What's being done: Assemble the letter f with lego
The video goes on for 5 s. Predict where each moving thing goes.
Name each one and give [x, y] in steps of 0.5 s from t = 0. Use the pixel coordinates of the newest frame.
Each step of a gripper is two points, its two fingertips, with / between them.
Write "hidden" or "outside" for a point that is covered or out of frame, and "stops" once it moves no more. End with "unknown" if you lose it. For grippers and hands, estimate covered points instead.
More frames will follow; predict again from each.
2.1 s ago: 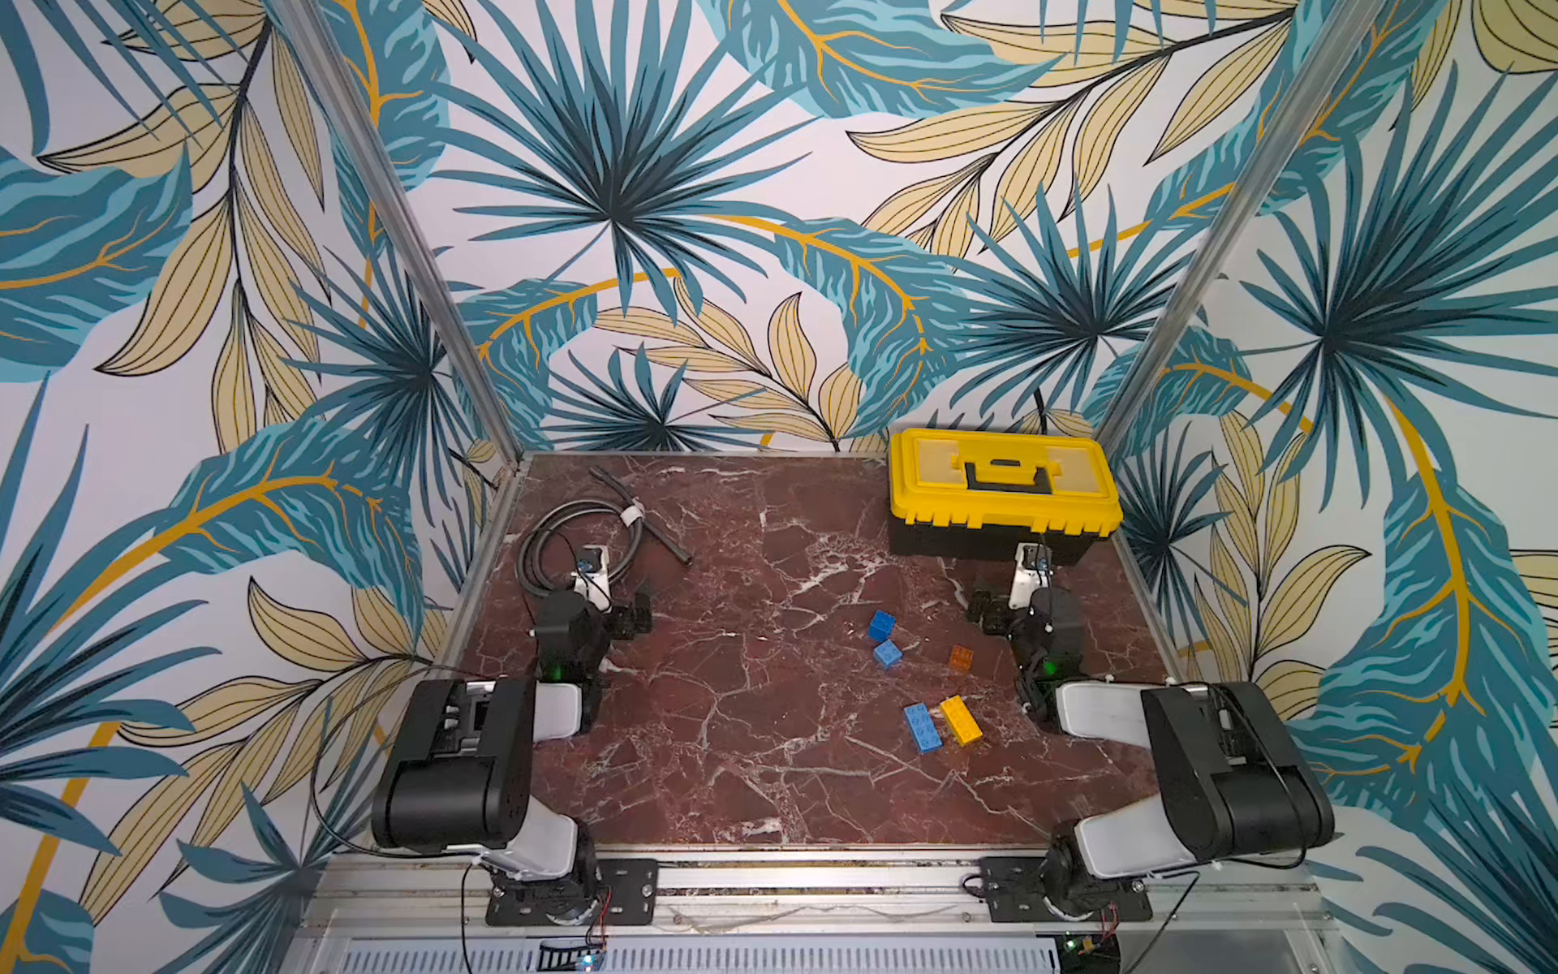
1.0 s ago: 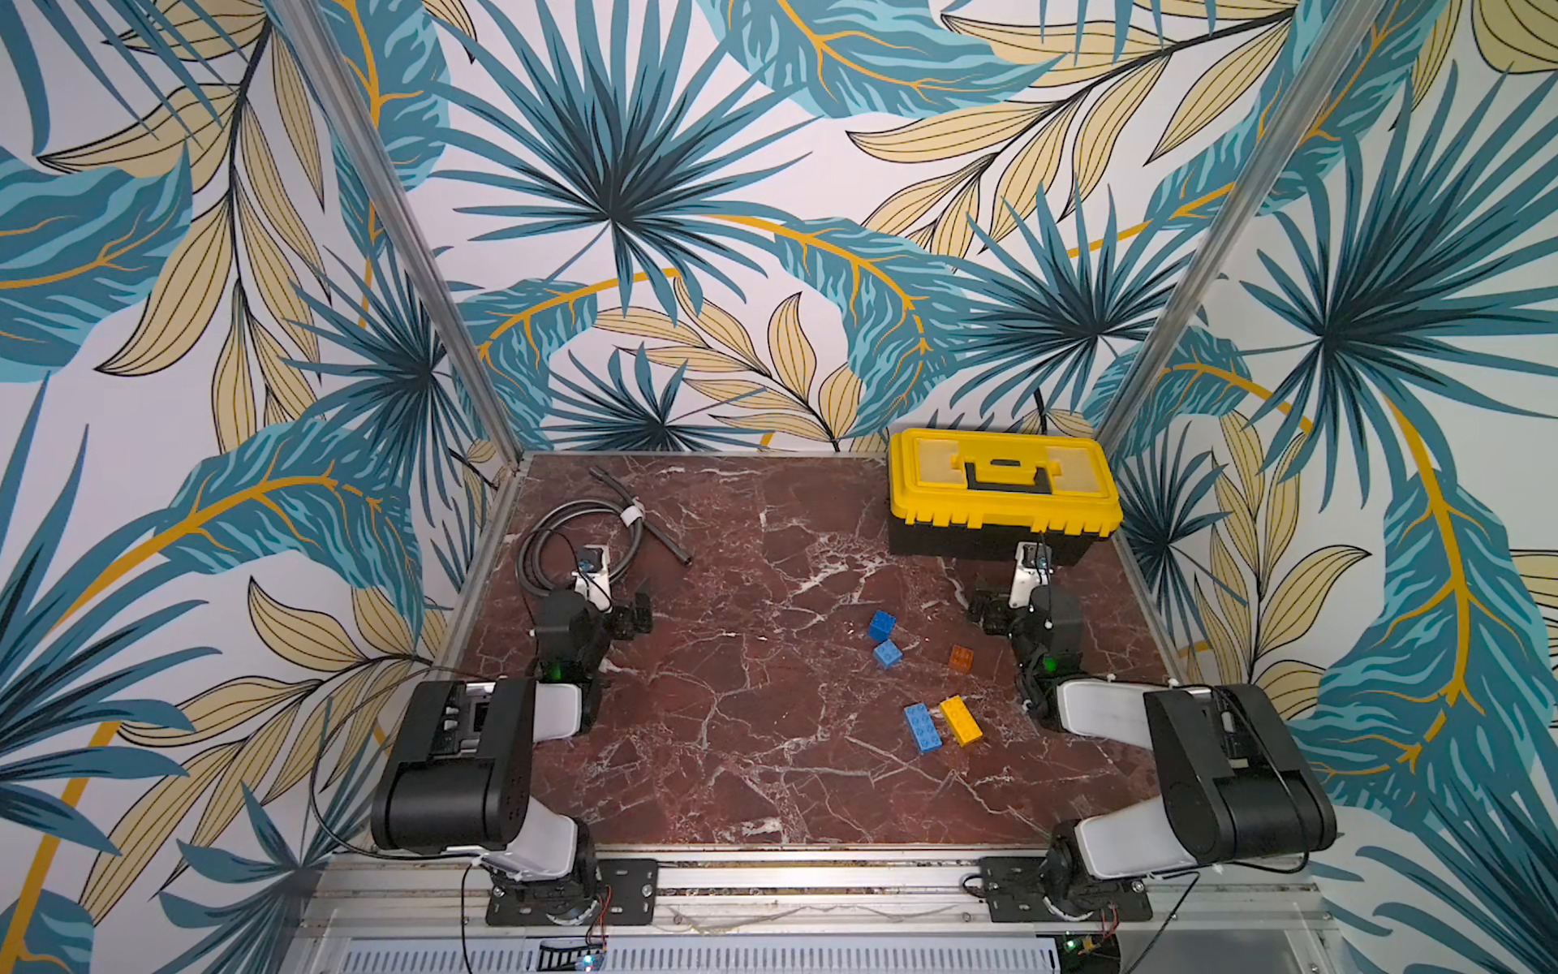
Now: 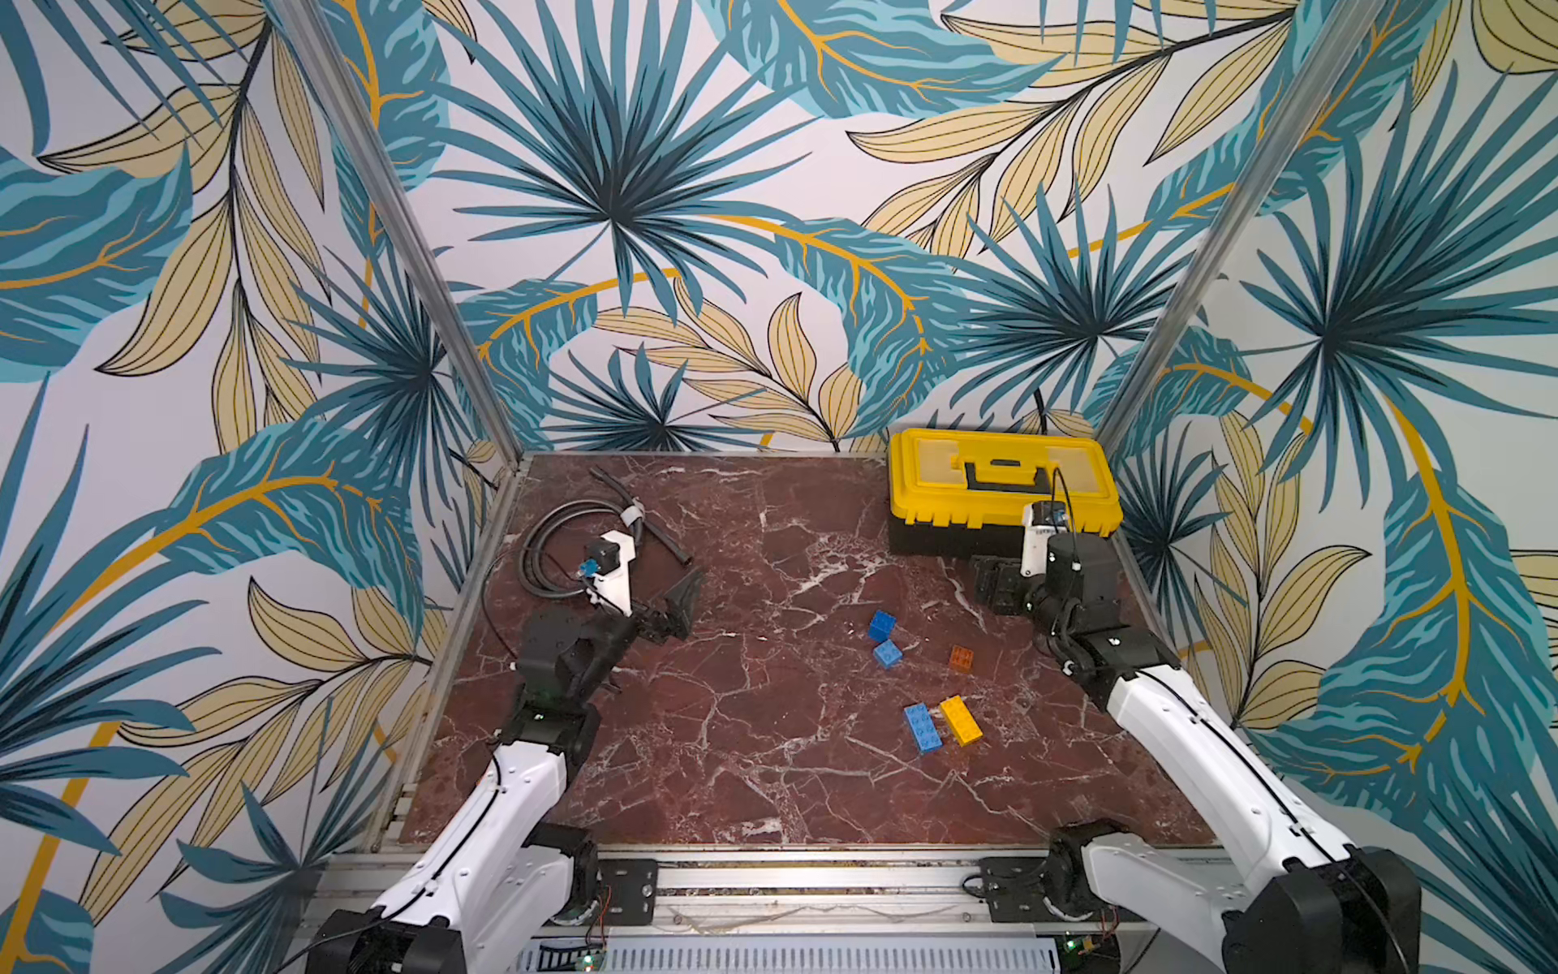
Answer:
left gripper: [618, 565]/[701, 567] [678, 604]/[750, 626] [738, 642]/[799, 685] [755, 655]/[811, 701] stops
right gripper: [981, 562]/[1061, 555] [940, 590]/[1004, 576] [899, 618]/[946, 597] [874, 633]/[913, 611] [867, 633]/[901, 616] [867, 633]/[893, 618] [864, 628]/[886, 611] [859, 619]/[881, 602] [859, 621]/[881, 604] [854, 629]/[876, 613] [846, 640]/[870, 624]

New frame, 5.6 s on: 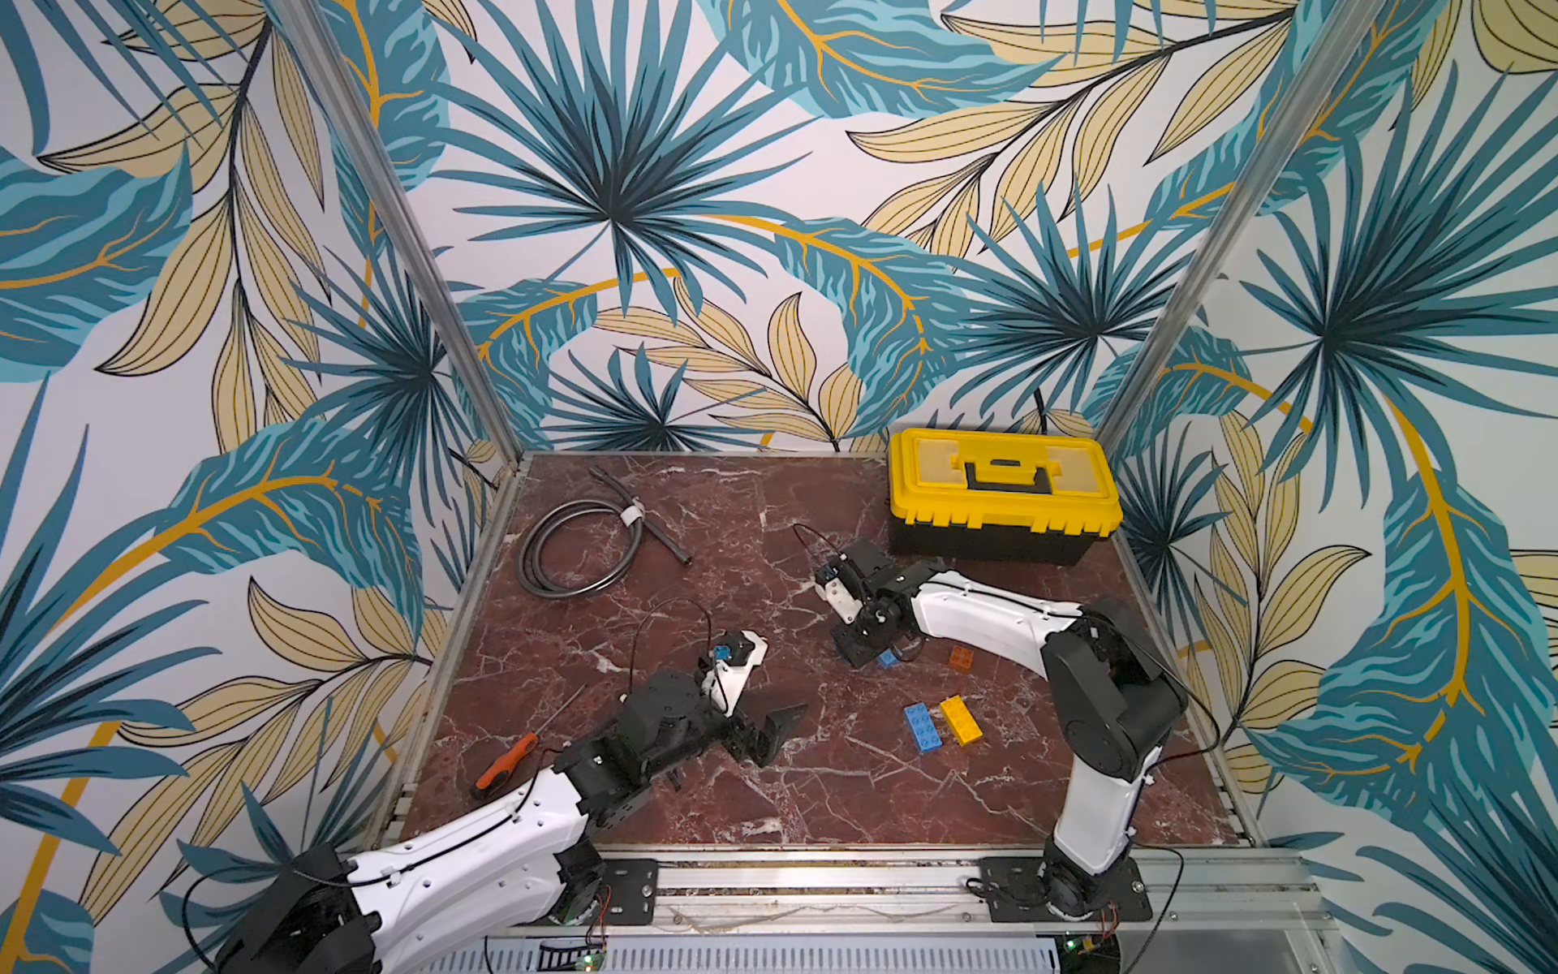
long light blue lego brick: [923, 726] [923, 726] [923, 726] [923, 726] [923, 726] [923, 726] [923, 726] hidden hidden hidden [850, 636]
right gripper: [837, 653]/[862, 638] [847, 655]/[881, 636] [898, 704]/[937, 689] [903, 723]/[940, 710] [906, 734]/[940, 722] [906, 732]/[935, 721] [896, 718]/[923, 708] [873, 687]/[899, 676] [849, 656]/[876, 645] [835, 639]/[862, 626] [837, 640]/[864, 628]

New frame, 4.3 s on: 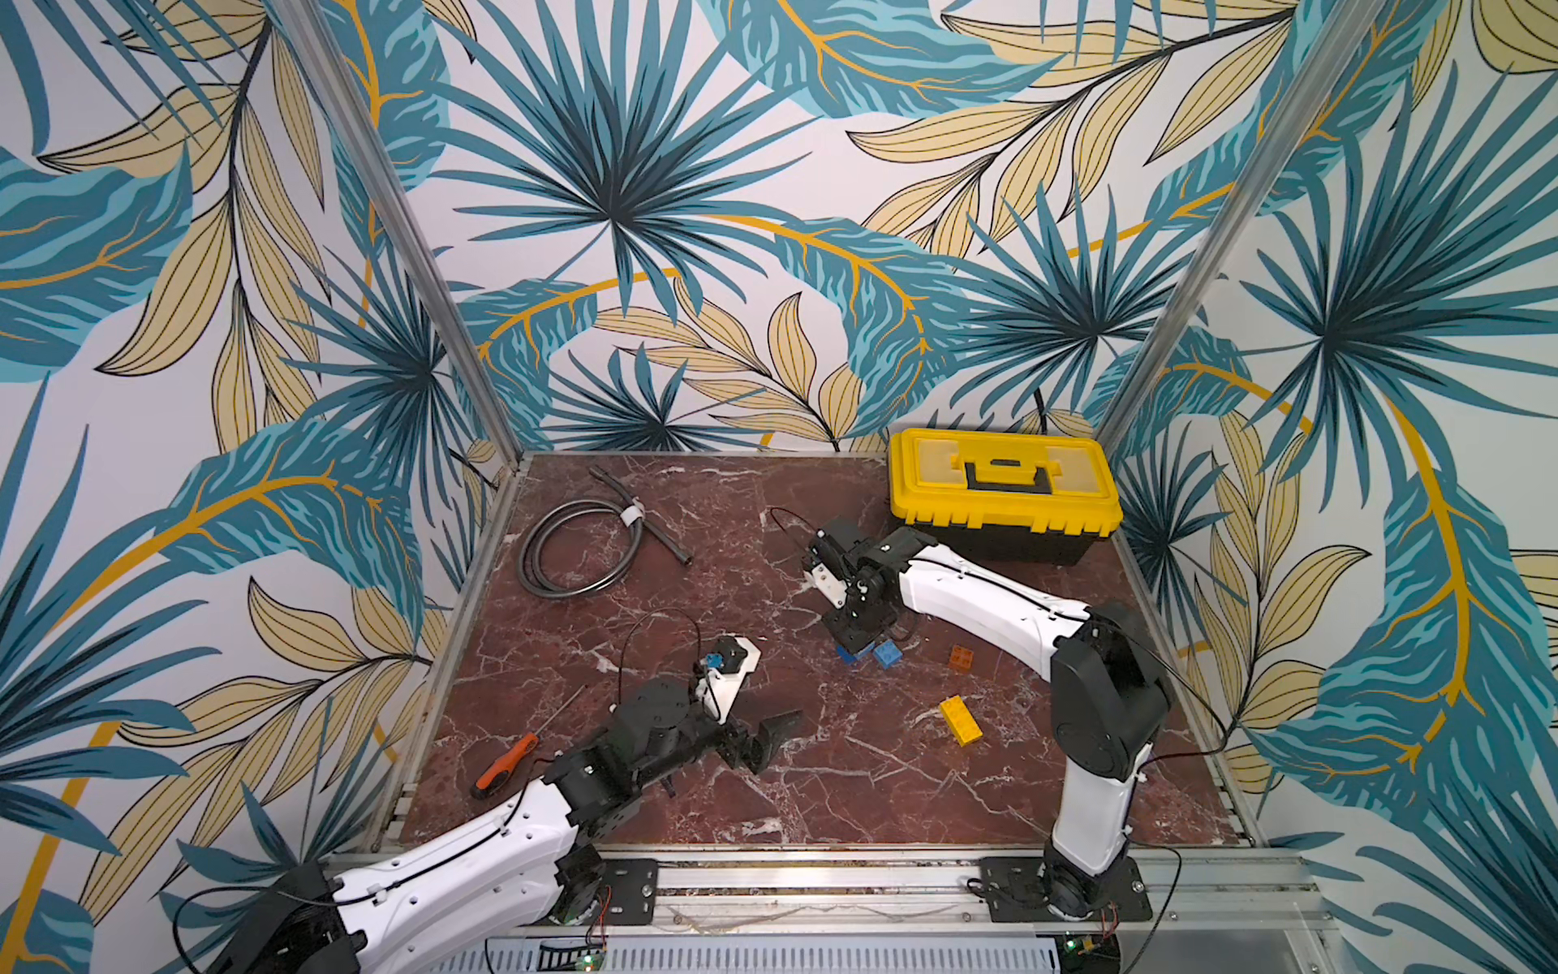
right gripper: [835, 638]/[862, 626] [836, 639]/[863, 627] [837, 640]/[864, 628] [837, 640]/[864, 628] [837, 643]/[864, 631] [837, 643]/[864, 631] [837, 643]/[864, 633] [837, 643]/[864, 633] [835, 643]/[867, 631] [840, 631]/[876, 616] [867, 643]/[903, 626]

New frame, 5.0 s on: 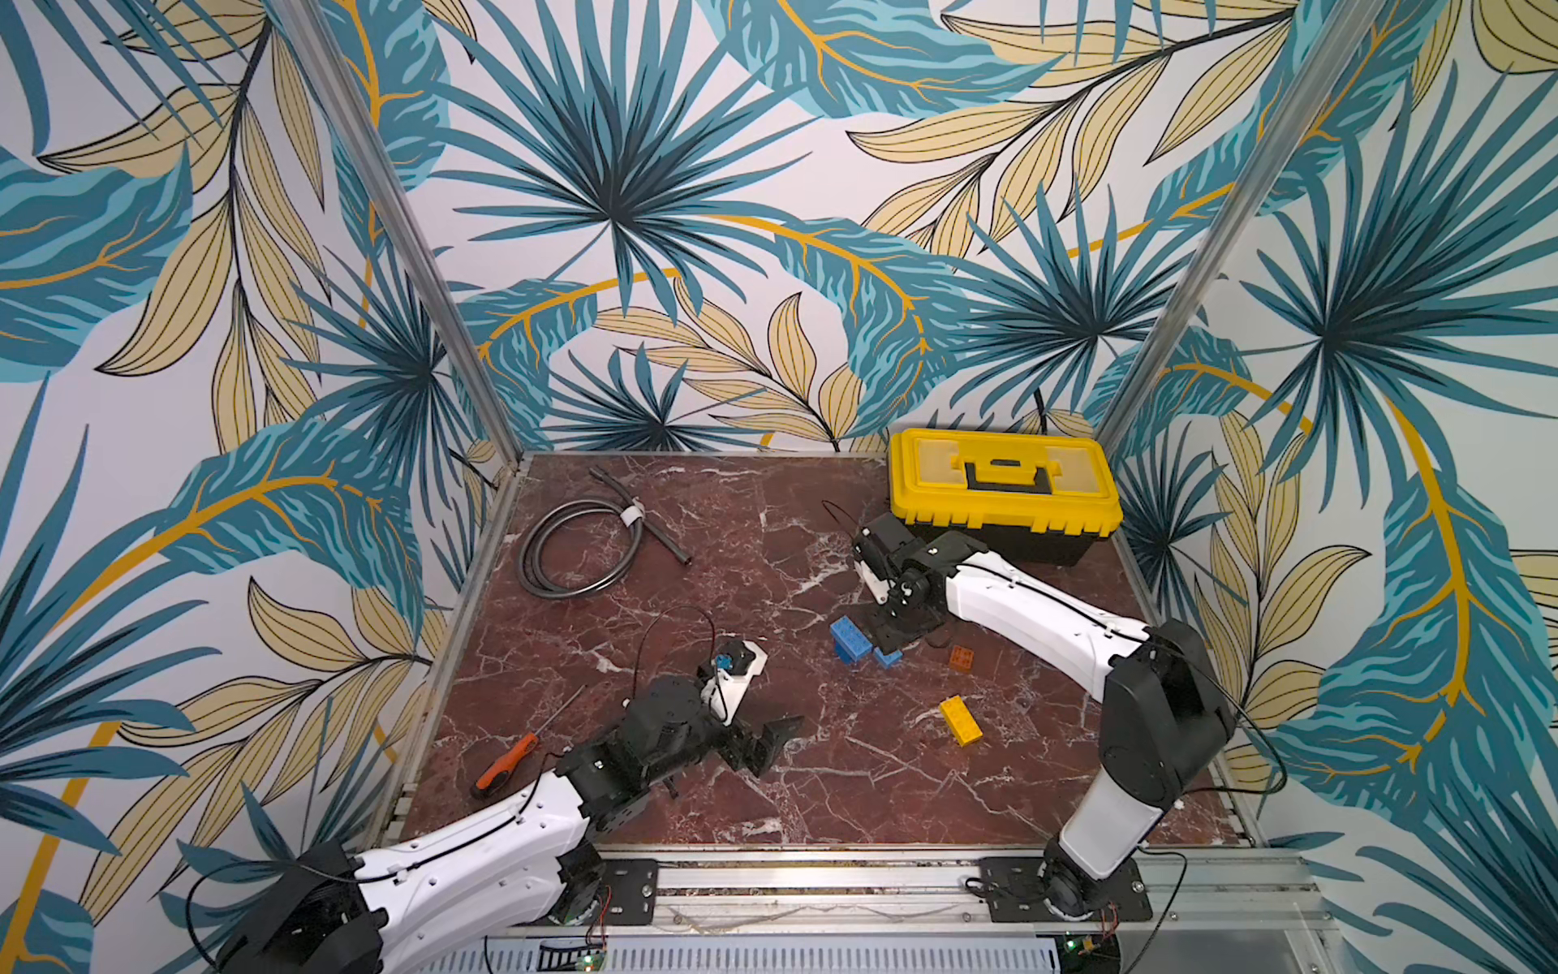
small light blue lego brick: [886, 653] hidden hidden hidden hidden hidden hidden hidden [874, 623] [867, 623] [859, 631]
right gripper: [867, 643]/[903, 626] [879, 667]/[913, 650] [874, 664]/[906, 646] [875, 662]/[902, 646] [876, 662]/[899, 647] [879, 663]/[901, 649] [884, 656]/[906, 642] [884, 635]/[906, 620] [871, 623]/[893, 626] [857, 618]/[879, 631] [850, 626]/[872, 638]

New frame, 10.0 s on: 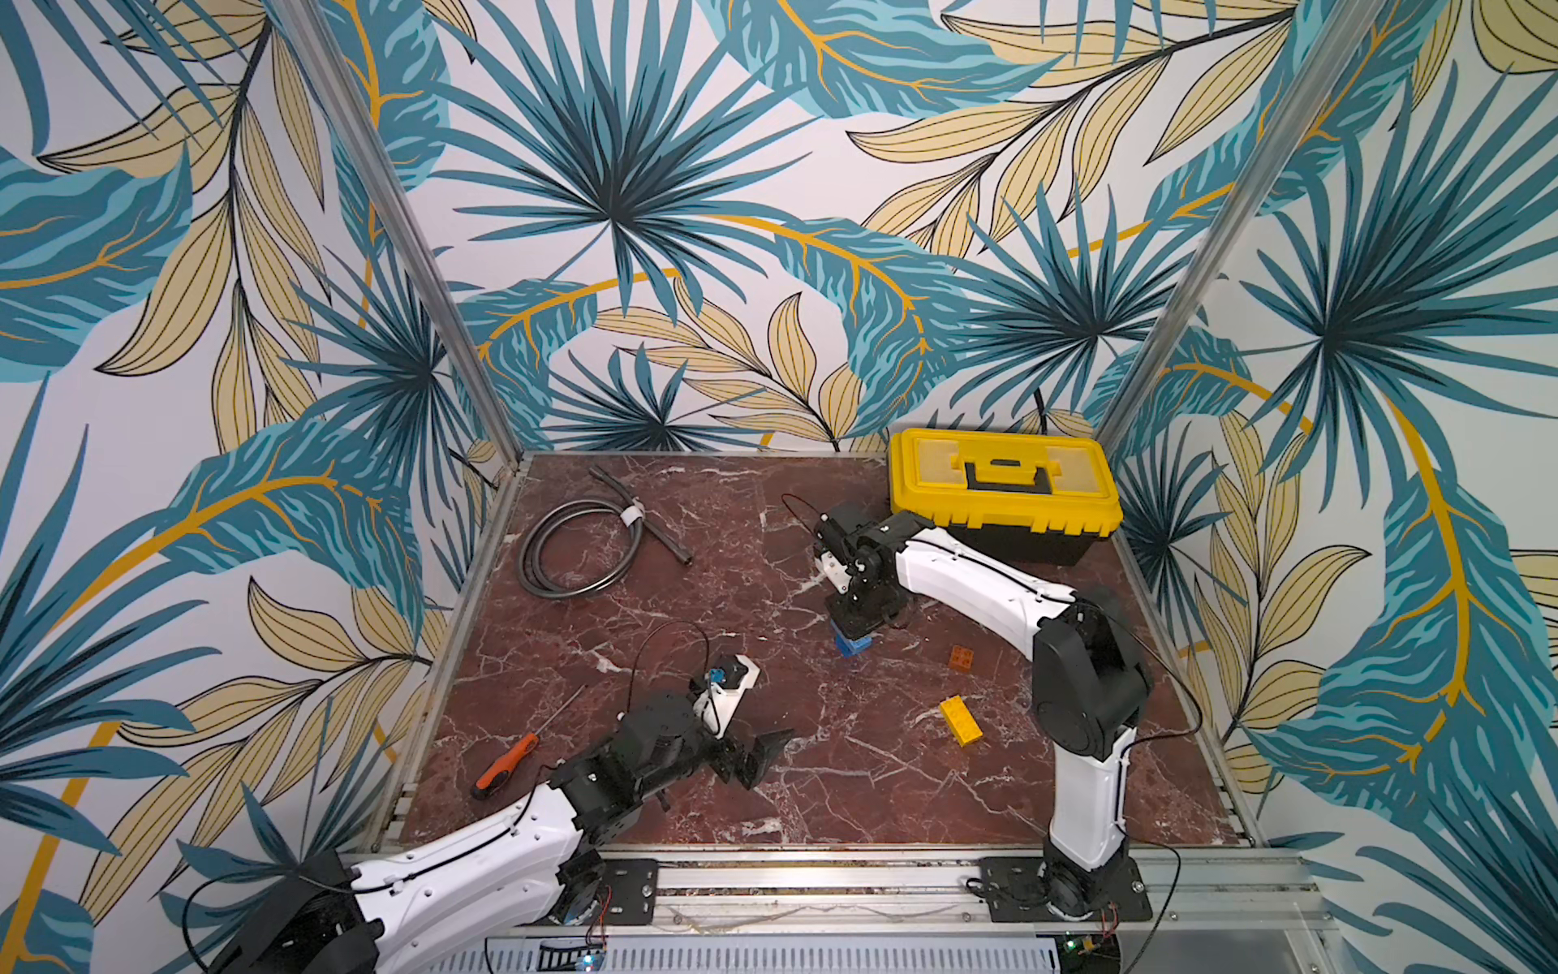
left gripper: [745, 682]/[796, 730] [746, 683]/[796, 731] [747, 684]/[796, 732] [760, 684]/[806, 736] [779, 688]/[818, 746] [781, 689]/[822, 748] [781, 689]/[823, 748] [781, 689]/[823, 748] [781, 689]/[823, 748] [781, 689]/[823, 748] [760, 679]/[808, 733]
right gripper: [835, 626]/[867, 623] [848, 628]/[881, 620] [861, 630]/[895, 616] [895, 644]/[931, 628] [933, 660]/[972, 651] [938, 660]/[977, 655] [940, 660]/[975, 656] [943, 660]/[972, 657] [944, 658]/[971, 656] [935, 633]/[962, 631] [906, 606]/[932, 601]

